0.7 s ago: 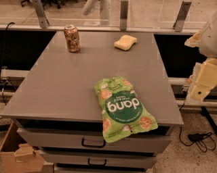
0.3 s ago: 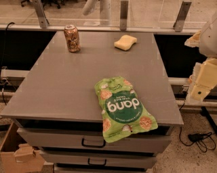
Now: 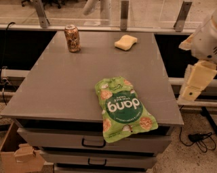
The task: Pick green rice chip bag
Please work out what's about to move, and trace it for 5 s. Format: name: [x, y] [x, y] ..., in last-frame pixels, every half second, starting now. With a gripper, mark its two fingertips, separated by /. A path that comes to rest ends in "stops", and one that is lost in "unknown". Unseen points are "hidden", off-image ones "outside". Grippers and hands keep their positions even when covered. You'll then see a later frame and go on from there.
green rice chip bag: [122, 108] [122, 108] [122, 108] [122, 108] [123, 109] [122, 108] [121, 107] [121, 106] [121, 105] [121, 104] [119, 103]
robot gripper: [183, 103]/[180, 47] [147, 107]/[155, 60] [123, 108]/[138, 68] [105, 108]/[125, 72] [101, 108]/[121, 81] [105, 106]/[119, 88] [107, 105]/[117, 92] [109, 104]/[115, 95] [109, 104]/[115, 96] [108, 102]/[114, 94] [106, 95]/[111, 90]

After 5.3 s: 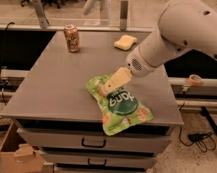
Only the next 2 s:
green rice chip bag: [118, 103] [119, 102] [119, 98] [120, 93] [120, 85]
robot gripper: [105, 91]/[109, 86] [108, 88]/[112, 84] [110, 89]/[114, 85] [113, 83]/[117, 80] [117, 73]/[120, 70]

